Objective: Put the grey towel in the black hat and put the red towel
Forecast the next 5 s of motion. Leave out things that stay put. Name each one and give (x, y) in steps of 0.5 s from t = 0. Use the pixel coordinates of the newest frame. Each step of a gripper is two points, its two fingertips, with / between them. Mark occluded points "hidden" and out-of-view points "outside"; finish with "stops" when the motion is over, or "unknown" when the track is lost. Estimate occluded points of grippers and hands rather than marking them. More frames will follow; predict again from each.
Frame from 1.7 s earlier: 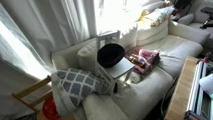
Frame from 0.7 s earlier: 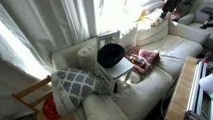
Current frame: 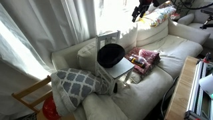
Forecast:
gripper: (141, 17)/(134, 22) (133, 18)/(127, 22) (134, 17)/(126, 20) (131, 23)/(122, 23) (125, 27)/(117, 25) (124, 27)/(116, 25) (124, 34)/(116, 31) (119, 35)/(112, 31) (117, 36)/(111, 32) (115, 36)/(112, 35) (114, 34)/(113, 34)

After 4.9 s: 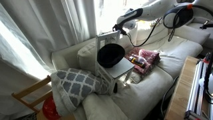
grey striped towel: (109, 37) (111, 28) (113, 19) (115, 12) (114, 10) (117, 9) (118, 13) (119, 16) (117, 24) (114, 35) (112, 44)
gripper: (114, 35)/(113, 35) (114, 26)/(114, 25) (116, 13)/(115, 12) (117, 1)/(117, 1) outside outside outside outside (120, 5)/(119, 4) (115, 21)/(114, 20) (114, 33)/(113, 33)

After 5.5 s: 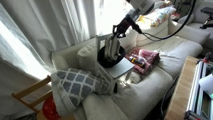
grey striped towel: (112, 49) (112, 50) (112, 51) (113, 52) (113, 52) (113, 52) (113, 53) (112, 54) (111, 54) (112, 54) (114, 52)
gripper: (113, 41)/(112, 40) (114, 44)/(109, 41) (121, 41)/(112, 37) (125, 43)/(117, 40) (126, 46)/(118, 43) (125, 45)/(117, 42) (126, 49)/(118, 47) (122, 53)/(116, 49) (118, 54)/(115, 52) (117, 52)/(116, 52) (119, 46)/(119, 46)

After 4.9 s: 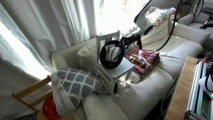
grey striped towel: (112, 53) (118, 48) (124, 42) (130, 38) (131, 37) (134, 36) (135, 38) (131, 44) (128, 47) (128, 48) (129, 49)
black hat: (112, 55) (118, 49) (124, 44) (130, 39) (131, 38) (133, 37) (135, 40) (131, 46) (128, 48) (128, 50) (128, 51)
gripper: (118, 48)/(118, 48) (123, 42)/(123, 41) (129, 38)/(129, 38) (136, 33)/(136, 33) (136, 33)/(136, 33) (140, 33)/(139, 32) (141, 36)/(141, 35) (136, 42)/(136, 41) (134, 44)/(134, 44) (133, 46)/(133, 45) (135, 47)/(134, 46)

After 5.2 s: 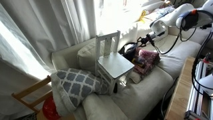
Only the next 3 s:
gripper: (137, 48)/(135, 45) (142, 42)/(138, 37) (147, 32)/(142, 27) (155, 26)/(151, 19) (160, 24)/(158, 18) (160, 21)/(159, 14) (160, 21)/(159, 14)

